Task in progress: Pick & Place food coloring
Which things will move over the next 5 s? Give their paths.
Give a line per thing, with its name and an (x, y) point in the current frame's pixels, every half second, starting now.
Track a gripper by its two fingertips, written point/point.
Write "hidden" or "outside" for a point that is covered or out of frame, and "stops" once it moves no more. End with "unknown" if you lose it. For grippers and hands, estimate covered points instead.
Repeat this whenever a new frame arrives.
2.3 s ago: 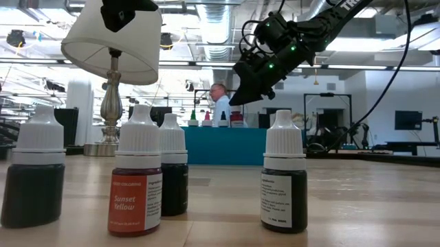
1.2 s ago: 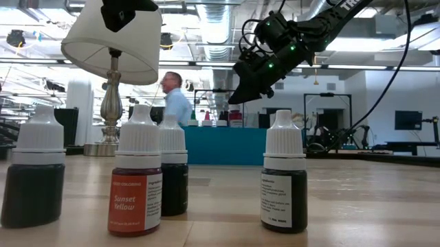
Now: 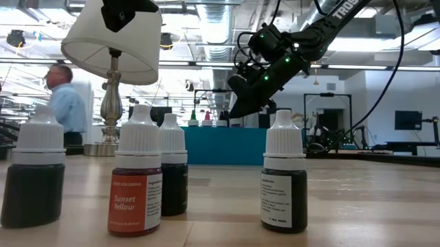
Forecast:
robot's left gripper: (157, 9)/outside (157, 9)/outside (157, 9)/outside (157, 9)/outside (155, 6)/outside outside outside outside outside outside outside
robot's right gripper: (229, 117)/(231, 117) (230, 117)/(232, 118) (229, 117)/(233, 118) (229, 110)/(236, 112) (244, 83)/(250, 88) (250, 26)/(247, 39) outside/(259, 2) outside outside outside outside

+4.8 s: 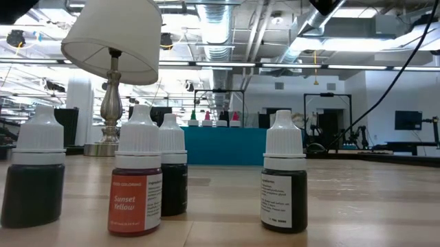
orange food coloring bottle: hidden hidden hidden hidden hidden hidden hidden (81, 111) (177, 119) (239, 123) (254, 127)
robot's left gripper: outside outside outside outside outside outside (21, 10)/outside (104, 63)/(102, 61) (185, 87)/(185, 86) (242, 92)/(244, 90) (258, 83)/(259, 82)
robot's right gripper: outside outside outside outside outside outside outside outside outside (295, 14)/(294, 26) (301, 25)/(301, 36)

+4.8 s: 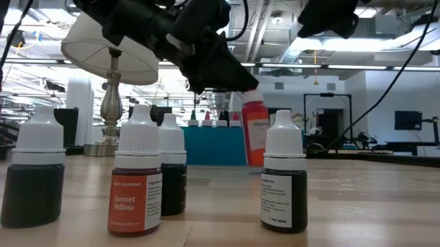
orange food coloring bottle: (256, 126) (252, 128) (250, 130) (250, 130) (250, 130) (250, 130) (250, 130) (250, 130) (250, 130) (248, 130) (240, 124)
robot's left gripper: (255, 88)/(256, 86) (255, 89)/(256, 87) (260, 79)/(262, 73) (221, 16)/(220, 4) outside outside outside outside outside outside outside
robot's right gripper: (302, 24)/(301, 36) (301, 25)/(300, 36) (299, 26)/(299, 38) (271, 58)/(271, 67) (247, 82)/(250, 90) (251, 89)/(253, 96) (250, 90)/(251, 96) (249, 91)/(249, 97) (249, 91)/(250, 96) (249, 92)/(249, 94) (246, 87)/(246, 88)

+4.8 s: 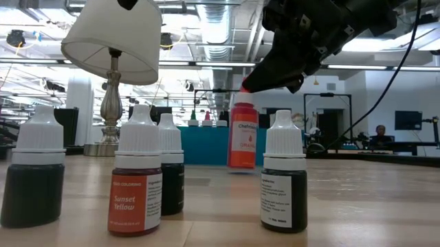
orange food coloring bottle: (243, 128) (235, 118) (229, 126) stops
robot's left gripper: outside outside outside (163, 1)/outside stops
robot's right gripper: (246, 87)/(246, 89) (241, 80)/(241, 81) (235, 75)/(235, 76) (230, 70)/(231, 73) (228, 66)/(230, 80) (216, 77)/(219, 91) (218, 82)/(221, 94) (222, 89)/(223, 96) stops

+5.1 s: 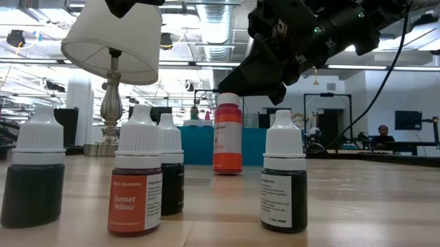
orange food coloring bottle: (228, 128) (228, 128) (227, 125) (226, 103) (237, 77) (244, 99) (251, 121) (253, 129) (251, 128) stops
robot's left gripper: (163, 1)/outside (163, 1)/outside (163, 1)/outside (162, 4)/outside (162, 4)/outside (160, 8)/outside (161, 10)/outside (159, 14)/(158, 5) stops
robot's right gripper: (223, 91)/(223, 94) (223, 90)/(223, 94) (222, 91)/(223, 93) (217, 59)/(218, 62) (241, 52)/(242, 54) (253, 81)/(254, 81) (248, 107)/(250, 107) (245, 112)/(247, 112) stops

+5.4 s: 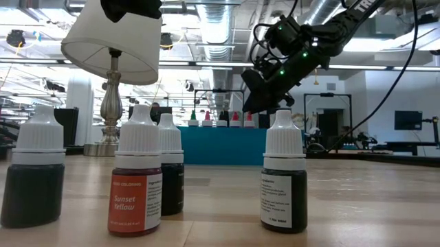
robot's left gripper: (160, 15)/(160, 7) (161, 14)/(160, 5) (157, 11)/outside (156, 12)/outside (156, 13)/(155, 1) (156, 13)/(155, 2) (152, 5)/outside (152, 6)/outside (153, 11)/outside stops
robot's right gripper: (242, 111)/(248, 112) (248, 78)/(255, 81) (295, 15)/(293, 26) outside outside outside outside outside outside outside outside

